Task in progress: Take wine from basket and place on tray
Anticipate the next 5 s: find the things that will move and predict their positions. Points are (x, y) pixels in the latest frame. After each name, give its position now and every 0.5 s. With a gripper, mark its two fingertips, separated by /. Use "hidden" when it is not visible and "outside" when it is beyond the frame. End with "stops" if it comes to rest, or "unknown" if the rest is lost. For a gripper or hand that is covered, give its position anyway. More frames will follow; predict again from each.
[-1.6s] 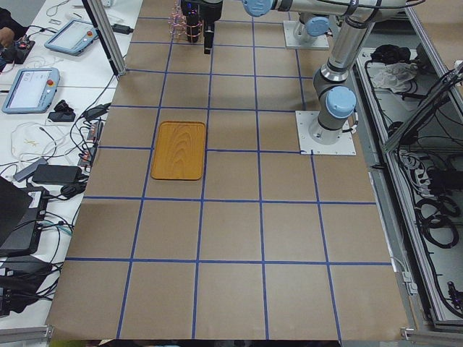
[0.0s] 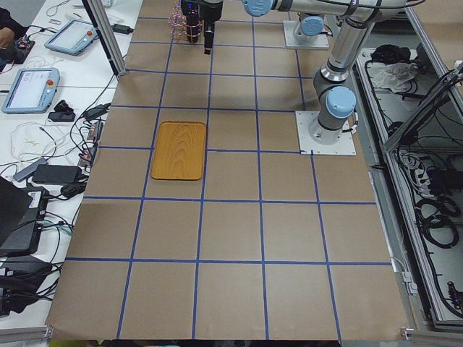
dark wine bottle: (193, 19) (193, 19) (193, 19) (193, 19) (193, 19) (193, 19) (193, 19) (193, 17) (192, 11) (194, 8) (209, 28)

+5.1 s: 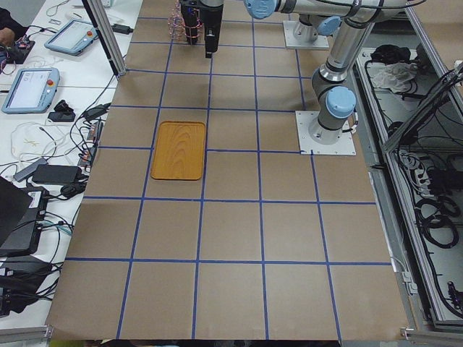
dark wine bottle: (212, 33) (216, 48) (220, 63) (220, 67) stops
robot's left gripper: (208, 57)/(208, 41) (211, 60)/(210, 44) (211, 61)/(210, 44) (211, 60)/(210, 44) (213, 60)/(211, 44) (213, 59)/(212, 43) (213, 50)/(211, 35) (216, 50)/(215, 37) (219, 52)/(218, 41) (220, 52)/(219, 42) (220, 50)/(219, 46)
robot's right gripper: (216, 4)/(217, 1) (218, 39)/(220, 35) (223, 49)/(225, 45) (223, 51)/(225, 46) (216, 49)/(220, 39) (209, 10)/(210, 1) outside outside outside outside outside

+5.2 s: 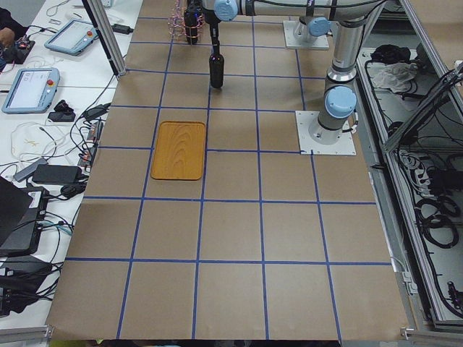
dark wine bottle: (216, 67) (195, 89) (180, 109) (179, 121) (177, 133) stops
robot's left gripper: (215, 49)/(215, 44) (195, 59)/(196, 54) (175, 92)/(177, 86) (167, 112)/(170, 106) (172, 115)/(175, 109) (170, 116)/(173, 110) (171, 117)/(174, 110) (174, 109)/(180, 92) (204, 76)/(208, 59) (218, 64)/(219, 50) (208, 56)/(208, 42)

